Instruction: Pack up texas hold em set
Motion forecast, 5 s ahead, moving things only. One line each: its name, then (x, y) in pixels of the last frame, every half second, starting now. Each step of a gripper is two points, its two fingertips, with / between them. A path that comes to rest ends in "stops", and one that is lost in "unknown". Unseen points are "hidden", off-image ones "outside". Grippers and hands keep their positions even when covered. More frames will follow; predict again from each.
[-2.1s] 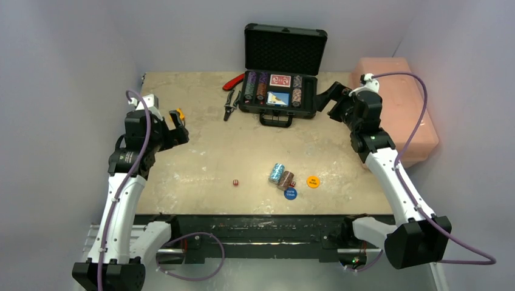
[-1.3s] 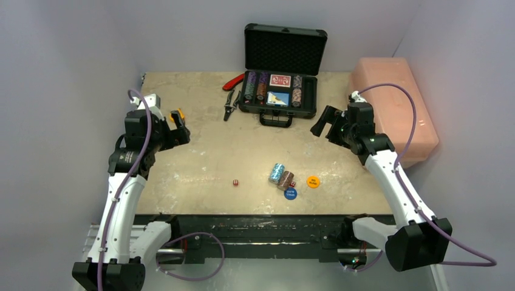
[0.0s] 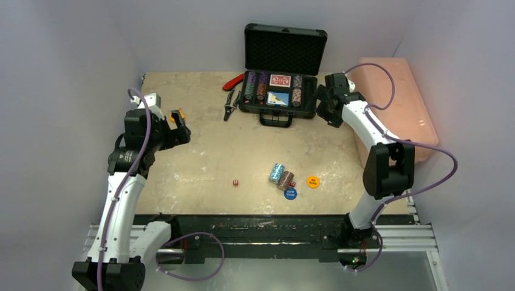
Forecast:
light blue poker chip stack: (277, 173) (277, 173) (277, 173) (277, 173) (277, 173) (277, 173) (277, 173) (277, 172) (275, 168) (270, 155) hidden
robot's left gripper: (165, 138)/(189, 132) (167, 138)/(191, 132) (171, 139)/(194, 134) (172, 143)/(196, 139) (172, 143)/(196, 140) (173, 143)/(198, 140) (173, 143)/(198, 140) (174, 143)/(198, 141) (173, 144)/(198, 142) (171, 148)/(196, 146) (169, 161)/(194, 158)
robot's right gripper: (309, 110)/(328, 122) (305, 124)/(325, 133) (286, 153)/(307, 150) (273, 167)/(288, 152) (270, 182)/(281, 164) (271, 181)/(282, 162) (271, 181)/(282, 164) (271, 180)/(279, 167) (269, 175)/(277, 163) (262, 154)/(274, 143) (273, 112)/(290, 109)

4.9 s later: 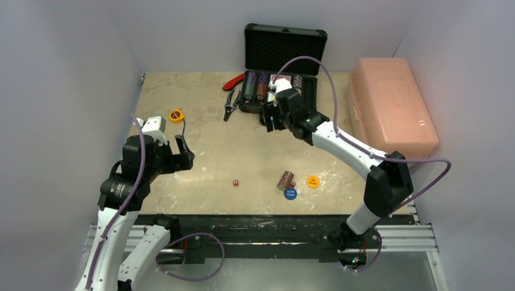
robot's right gripper: (267, 121)/(283, 116) (285, 89)/(302, 95) (309, 91)/(313, 107) (312, 88)/(312, 104) (311, 85)/(310, 101) (311, 90)/(310, 105) (309, 92)/(308, 107) (309, 93)/(308, 108) (310, 89)/(308, 108) (311, 91)/(311, 110) (304, 96)/(314, 112)

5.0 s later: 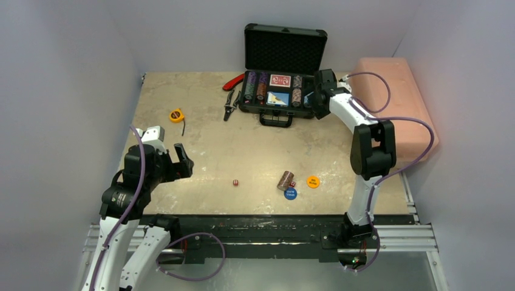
light blue poker chip stack: (308, 99) hidden hidden (309, 96) (309, 97) (310, 103) (310, 115) (309, 126) stops
black poker case: (282, 76) (282, 76) (282, 76) (282, 76) (282, 76) (283, 80) (283, 90) (281, 98) stops
robot's right gripper: (305, 96)/(314, 112) (288, 107)/(304, 114) (287, 118)/(299, 122) (287, 117)/(296, 120) (286, 118)/(294, 120) (286, 119)/(293, 121) (286, 140)/(294, 141) (282, 149)/(294, 151) (278, 149)/(299, 154) (277, 159)/(299, 168) (277, 170)/(295, 179)

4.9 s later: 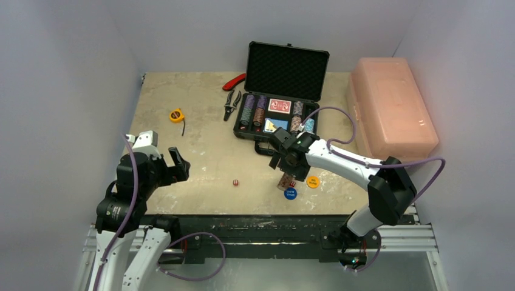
brown poker chip stack: (286, 180) (286, 180) (285, 179) (284, 178) (282, 172) hidden hidden hidden hidden (311, 101) (311, 109)
robot's right gripper: (276, 168)/(295, 177) (282, 178)/(294, 184) (281, 177)/(289, 181) (279, 178)/(289, 182) (278, 172)/(287, 175) (286, 133)/(295, 135) (307, 102)/(317, 103) (307, 92)/(316, 93) (306, 93)/(316, 94) (307, 97)/(316, 97) (307, 108)/(316, 109)

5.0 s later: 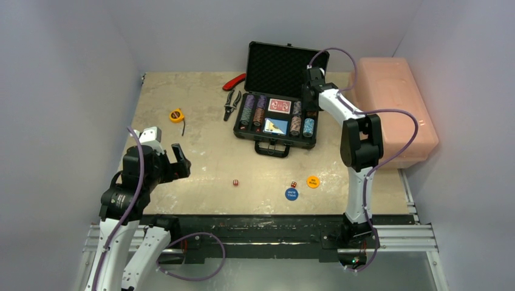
robot's right gripper: (307, 108)/(316, 109) (306, 109)/(315, 110) (306, 109)/(314, 111) (303, 112)/(315, 114) (299, 113)/(313, 116) (302, 110)/(318, 113) (288, 137)/(304, 136) (286, 162)/(301, 162) (284, 179)/(296, 179) (286, 184)/(296, 183) (288, 185)/(294, 184)

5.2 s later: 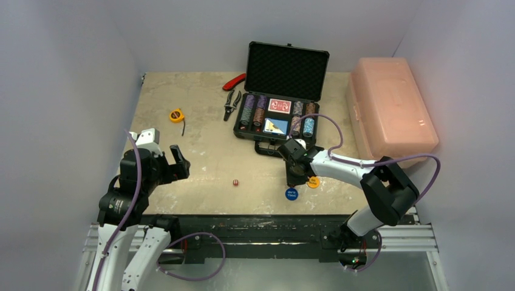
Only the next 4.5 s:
red die: (293, 185) (286, 175) hidden hidden hidden hidden hidden hidden hidden hidden
robot's right gripper: (290, 184)/(293, 184) (286, 179)/(289, 179) (271, 157)/(275, 157) (270, 144)/(273, 145) (276, 139)/(279, 139) (290, 133)/(293, 134) (301, 130)/(304, 132) (306, 129)/(309, 131) (308, 133)/(311, 134) (309, 134)/(312, 136)

